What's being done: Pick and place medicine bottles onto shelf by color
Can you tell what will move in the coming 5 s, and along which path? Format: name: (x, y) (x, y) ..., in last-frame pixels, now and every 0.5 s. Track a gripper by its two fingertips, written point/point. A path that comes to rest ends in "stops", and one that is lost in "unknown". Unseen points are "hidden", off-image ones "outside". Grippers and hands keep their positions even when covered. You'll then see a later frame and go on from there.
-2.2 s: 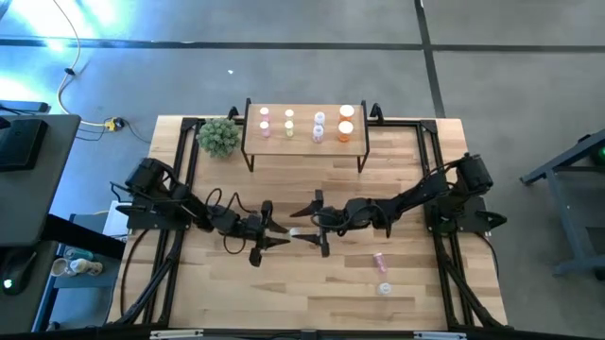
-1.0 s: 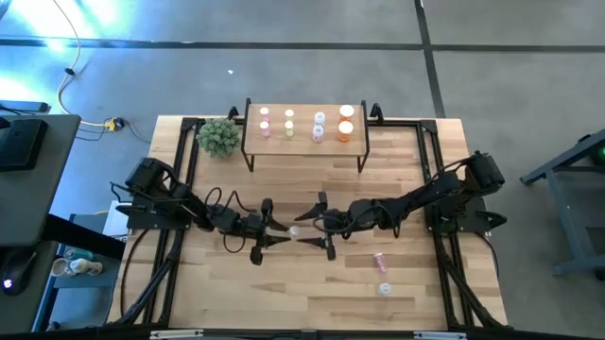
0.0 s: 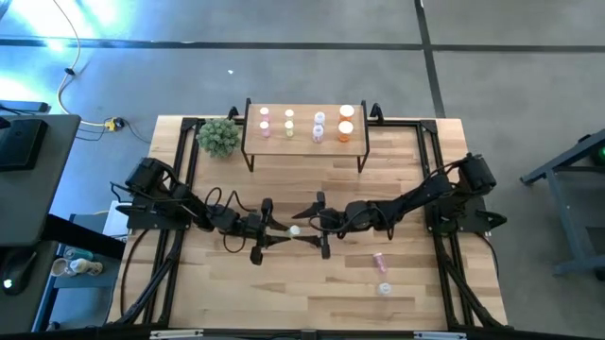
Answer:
small yellow bottle: (294, 231) (295, 229) (295, 227) (295, 226) (294, 211) (294, 182) (294, 160) (294, 140) stops
robot's left gripper: (292, 233)/(291, 239) (292, 230)/(291, 237) (293, 229)/(292, 235) (293, 226)/(292, 238) (290, 224)/(288, 237) (284, 223)/(283, 235) (283, 229)/(280, 242) stops
robot's right gripper: (293, 236)/(292, 218) (292, 233)/(291, 222) (291, 231)/(291, 223) (291, 230)/(291, 222) (291, 223)/(291, 216) (292, 192)/(293, 184) (292, 140)/(295, 134) (292, 139)/(296, 134) (288, 138)/(292, 133) (287, 145)/(290, 139) (288, 144)/(291, 138)

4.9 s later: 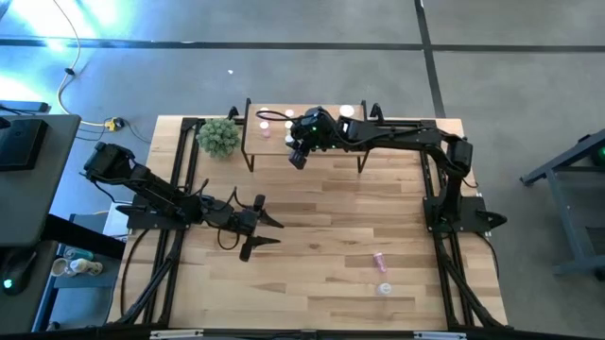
robot's right gripper: (287, 144)/(290, 138) (287, 143)/(291, 137) (287, 142)/(292, 134) (285, 137)/(289, 129) (294, 159)/(296, 149) (315, 190)/(316, 179) (348, 204)/(351, 194) (371, 232)/(374, 222) (370, 271)/(372, 260) (371, 283)/(372, 271) (380, 297)/(384, 285)

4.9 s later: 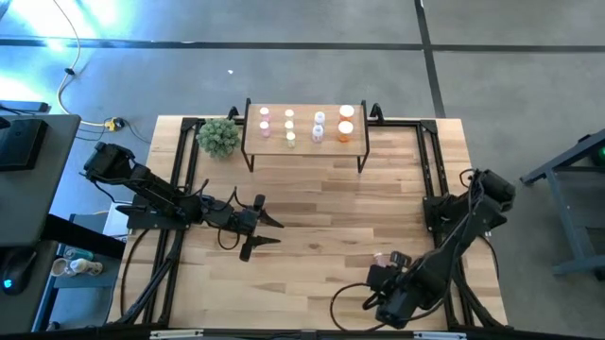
white medicine bottle: hidden hidden hidden (384, 289) (384, 289) (384, 289) (384, 289) (384, 289) (381, 289) (364, 280) (345, 252)
robot's right gripper: (379, 296)/(382, 284) (387, 290)/(393, 277) (382, 288)/(389, 275) (397, 294)/(402, 280) (397, 292)/(402, 279) (390, 294)/(394, 280) (383, 295)/(386, 281) (379, 295)/(382, 283) (378, 293)/(380, 284) (359, 289)/(360, 279) (341, 259)/(342, 249)

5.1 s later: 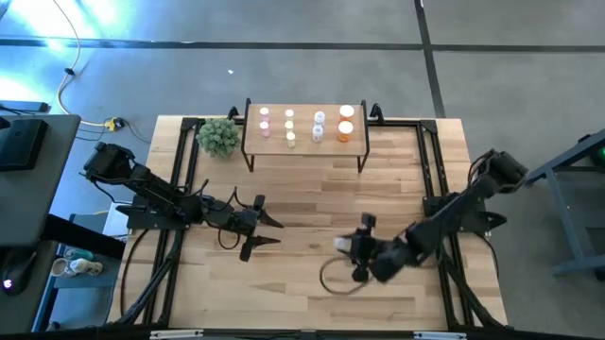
white medicine bottle: (341, 245) (336, 190) (336, 140) (322, 139) hidden (320, 143) stops
robot's right gripper: (337, 249)/(339, 239) (332, 193)/(336, 185) (333, 142)/(339, 135) (321, 144)/(327, 138) (312, 148)/(317, 141) (315, 141)/(320, 136) (316, 144)/(322, 138) (315, 145)/(322, 138) (316, 142)/(324, 134) (322, 159)/(329, 150) (334, 201)/(339, 189)

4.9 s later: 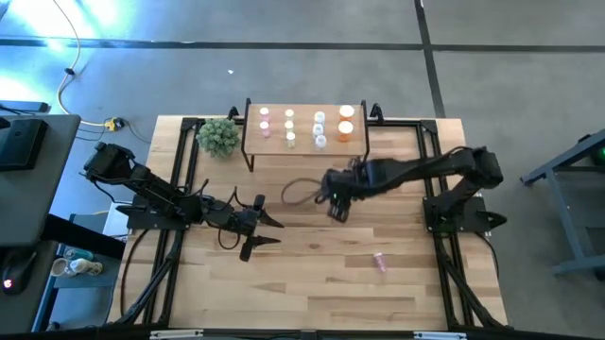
robot's left gripper: (283, 228)/(281, 241) (283, 228)/(281, 241) (284, 217)/(283, 236) (285, 214)/(284, 234) (267, 230)/(264, 250) (239, 230)/(244, 248) (224, 234)/(235, 246) (218, 222)/(233, 231) (221, 215)/(236, 224) stops
robot's right gripper: (334, 196)/(339, 184) (341, 220)/(346, 208) (356, 235)/(362, 224) (363, 227)/(371, 216) stops

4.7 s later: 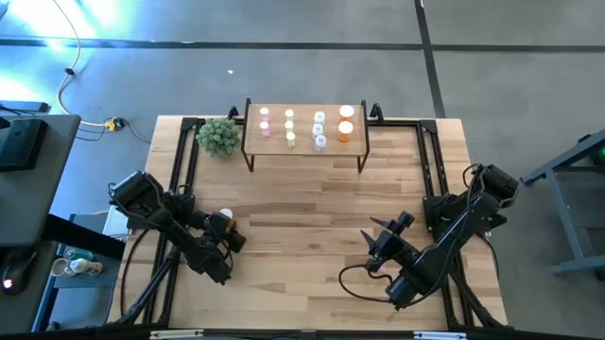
orange bottle with white cap: (228, 218) (231, 224) (236, 233) (251, 245) (269, 254) (287, 265) (297, 264) (303, 257) (307, 253) stops
robot's left gripper: (223, 214)/(235, 221) (224, 215)/(233, 221) (232, 228)/(239, 236) (246, 237)/(251, 247) (265, 247)/(269, 258) (290, 262)/(291, 275) (301, 260)/(301, 273) (310, 251)/(310, 263) (314, 248)/(315, 261) stops
robot's right gripper: (362, 229)/(370, 218) (362, 229)/(370, 218) (362, 232)/(370, 220) (355, 238)/(364, 223) (345, 246)/(351, 229) (325, 273)/(325, 253) (310, 275)/(309, 254) (306, 265)/(305, 245) stops

